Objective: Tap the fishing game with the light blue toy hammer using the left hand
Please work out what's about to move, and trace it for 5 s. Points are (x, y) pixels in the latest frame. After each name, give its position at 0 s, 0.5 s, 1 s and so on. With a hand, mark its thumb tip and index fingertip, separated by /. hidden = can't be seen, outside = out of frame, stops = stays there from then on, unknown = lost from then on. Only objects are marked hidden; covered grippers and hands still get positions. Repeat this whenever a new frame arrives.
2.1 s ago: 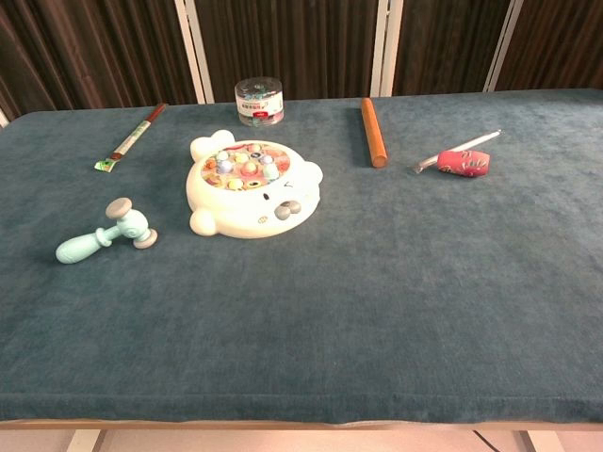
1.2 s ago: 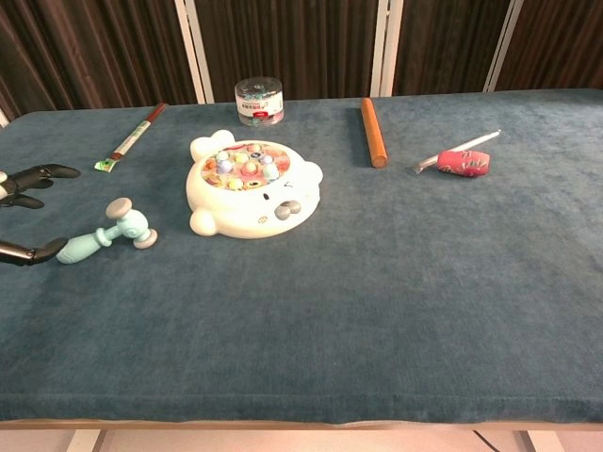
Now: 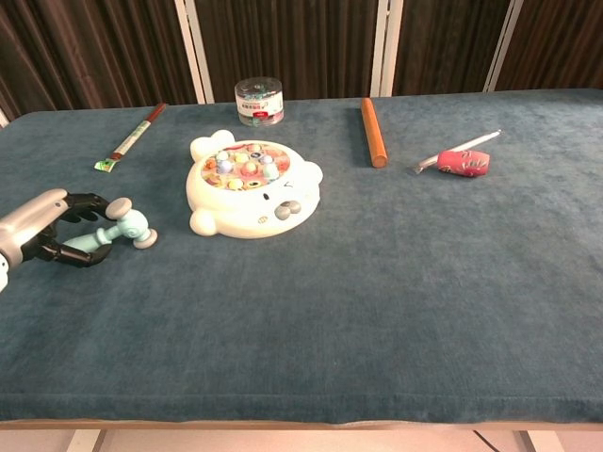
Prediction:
light blue toy hammer: (109, 233) (108, 232) (107, 231) (107, 227) (102, 207) (88, 168) (111, 151) (171, 123) (188, 136) (195, 147) (204, 144)
left robot hand: (110, 246)/(115, 216) (112, 240)/(113, 222) (110, 238)/(110, 224) (111, 235)/(110, 221) (105, 216)/(106, 197) (93, 175)/(99, 158) (117, 156)/(122, 141) (174, 125)/(178, 116) (192, 138)/(194, 129) (199, 149)/(200, 140) (209, 147)/(210, 138)

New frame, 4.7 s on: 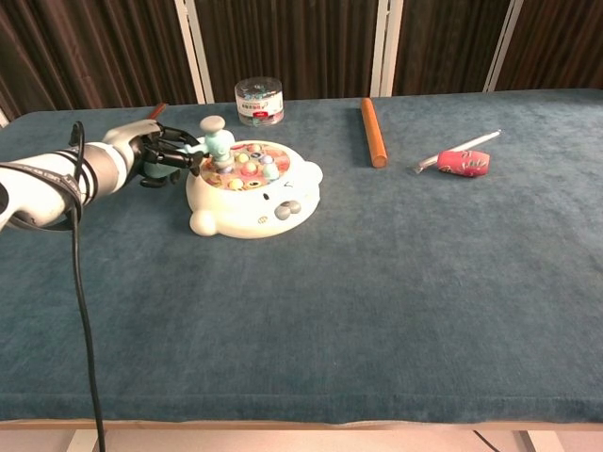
light blue toy hammer: (196, 151) (210, 140) (215, 151) (196, 143) (128, 210) (111, 236) (109, 237) (106, 237) (101, 235) stops
left robot hand: (200, 153)/(201, 144) (216, 143)/(217, 135) (221, 156)/(219, 146) (203, 149)/(202, 137) (136, 217)/(139, 202) (119, 244)/(124, 228) (116, 245)/(121, 229) (113, 245)/(117, 228) (108, 243)/(112, 227) stops

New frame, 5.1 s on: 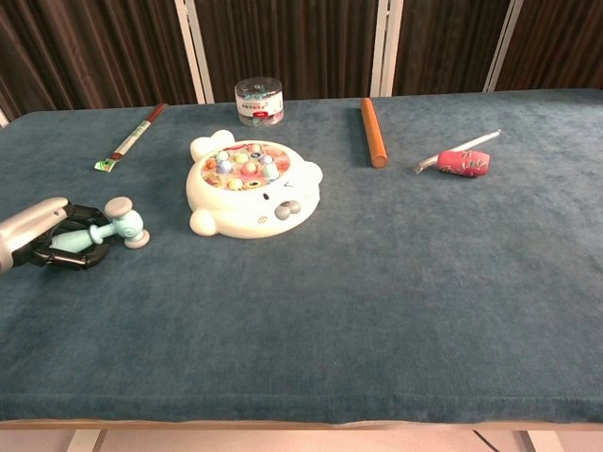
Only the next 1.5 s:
left robot hand: (106, 245)/(109, 225) (102, 246)/(105, 224) (99, 237)/(105, 210) (27, 206)/(45, 151)

